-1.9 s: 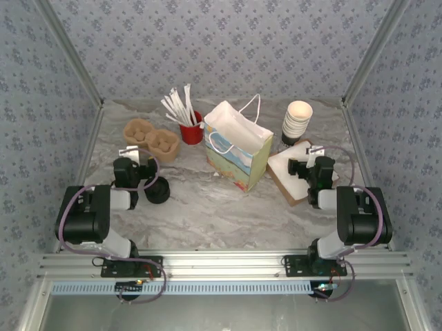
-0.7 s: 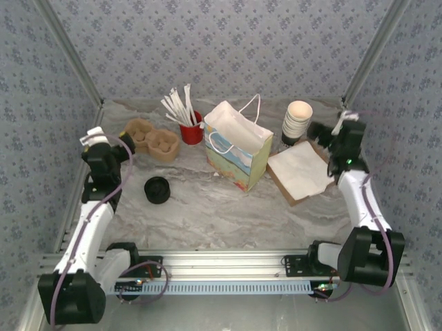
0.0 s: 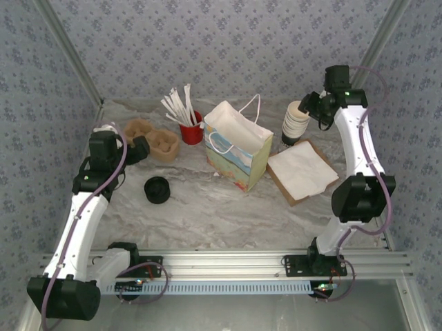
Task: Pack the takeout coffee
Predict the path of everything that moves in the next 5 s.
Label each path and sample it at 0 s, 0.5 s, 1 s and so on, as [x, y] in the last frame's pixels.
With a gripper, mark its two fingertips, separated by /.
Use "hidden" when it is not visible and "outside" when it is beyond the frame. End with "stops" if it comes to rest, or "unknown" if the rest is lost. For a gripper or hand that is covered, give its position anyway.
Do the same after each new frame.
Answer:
green paper cup: [299, 112] [298, 112] [296, 111] [299, 96] [304, 93] [270, 154] [225, 178] [211, 182] [210, 173] [219, 155] [220, 158]
printed paper bag: [238, 146] [238, 146] [238, 146] [238, 146] [238, 146] [238, 146] [238, 146] [234, 137] [228, 126] [232, 110] [243, 103]
robot's left gripper: [116, 151]/[141, 141] [118, 151]/[143, 141] [117, 151]/[142, 141] [117, 149]/[142, 140] [116, 153]/[141, 144] [120, 177]/[144, 165] [124, 182]/[147, 170] [128, 184]/[150, 171] [129, 185]/[150, 173] stops
robot's right gripper: [304, 109]/[316, 116] [306, 115]/[314, 119] [309, 114]/[309, 114] [313, 98]/[314, 98] [324, 88]/[325, 88] [291, 157]/[291, 157] [236, 174]/[237, 174] [218, 179]/[219, 179] [223, 170]/[223, 170] [232, 149]/[233, 149] [233, 153]/[234, 153]

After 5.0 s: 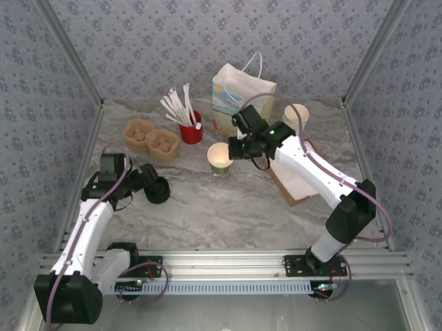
green paper cup: [220, 158] [214, 185] stops
robot's left gripper: [132, 185]/[152, 173] [138, 190]/[153, 181] [140, 193]/[152, 186] [142, 193]/[151, 189] [143, 192]/[150, 188] [144, 192]/[150, 189] [144, 191]/[149, 189] [142, 190]/[150, 186] [144, 192]/[150, 189] [146, 190]/[148, 189] [146, 188]/[148, 187]
robot's right gripper: [233, 152]/[234, 152] [226, 178]/[226, 178] [220, 178]/[227, 178] [225, 168]/[235, 167] [230, 164]/[240, 164] [234, 161]/[244, 161] [236, 158]/[246, 159] [237, 156]/[247, 157] [237, 155]/[247, 156] [238, 157]/[247, 158] [228, 157]/[237, 158]

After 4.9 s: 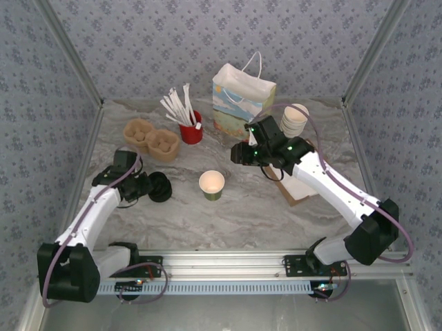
black cup lid: [156, 183] [161, 171] [168, 167] [173, 166] [192, 159] [216, 153] [222, 159] [228, 164] [230, 167] [223, 164] [206, 158]
robot's left gripper: [145, 189]/[147, 188] [149, 177]/[151, 176] [158, 171]/[160, 170] [161, 172]/[163, 171] [156, 157]/[172, 158] [215, 173]/[221, 199] [218, 161]/[222, 183] [224, 167]/[225, 179] [224, 174]/[224, 179] [221, 173]/[222, 176] [203, 161]/[204, 161]
robot's right gripper: [233, 156]/[242, 157] [192, 165]/[203, 165] [177, 165]/[189, 166] [179, 165]/[182, 165] [194, 159]/[196, 159] [237, 153]/[238, 153] [242, 165]/[243, 165] [240, 166]/[242, 167] [239, 165]/[243, 167] [254, 145]/[264, 149] [254, 147]/[263, 152]

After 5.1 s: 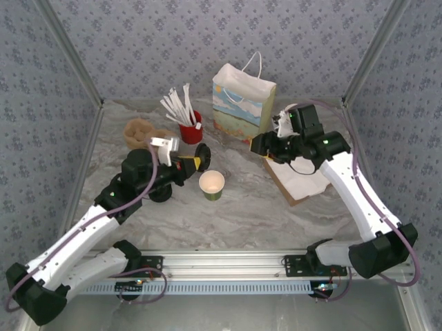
black cup lid: [202, 157] [205, 169] [208, 179] stops
robot's left gripper: [198, 160]/[199, 160] [199, 174]/[200, 173] [201, 176]/[202, 176] [200, 180]/[202, 176] [197, 186]/[202, 180] [197, 187]/[202, 181] [196, 188]/[202, 181] [196, 187]/[202, 180] [194, 188]/[201, 181] [194, 188]/[202, 181] [195, 184]/[203, 177]
robot's right gripper: [250, 149]/[260, 154] [237, 155]/[247, 160] [228, 158]/[237, 162] [219, 166]/[229, 173] [214, 170]/[225, 177] [213, 171]/[224, 178] [213, 172]/[223, 178] [214, 174]/[224, 180] [210, 174]/[221, 178] [213, 177]/[223, 180] [212, 178]/[225, 181]

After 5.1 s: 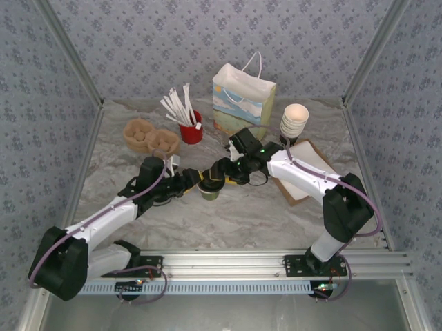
robot's right gripper: [212, 178]/[226, 181] [210, 177]/[223, 180] [211, 178]/[224, 181] [210, 179]/[223, 182] [209, 179]/[222, 181] [211, 179]/[221, 181] [213, 179]/[220, 181] [212, 179]/[219, 181] [213, 175]/[224, 179] [219, 169]/[228, 172] [218, 170]/[226, 173]

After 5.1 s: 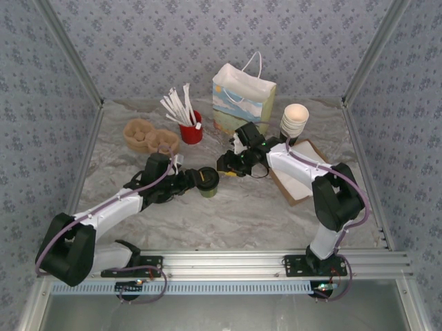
robot's left gripper: [196, 184]/[203, 179] [196, 184]/[203, 179] [196, 184]/[204, 179] [196, 184]/[204, 178] [195, 184]/[204, 177] [166, 151]/[178, 145] [120, 138]/[134, 129] [116, 132]/[127, 124] [122, 133]/[131, 126] [125, 132]/[134, 126] [130, 134]/[135, 130]
robot's right gripper: [217, 170]/[226, 173] [216, 170]/[225, 173] [216, 170]/[223, 173] [215, 171]/[222, 174] [218, 169]/[227, 172] [222, 156]/[233, 158] [236, 138]/[247, 140] [242, 136]/[252, 139] [243, 136]/[253, 139] [245, 135]/[255, 138] [246, 130]/[256, 133]

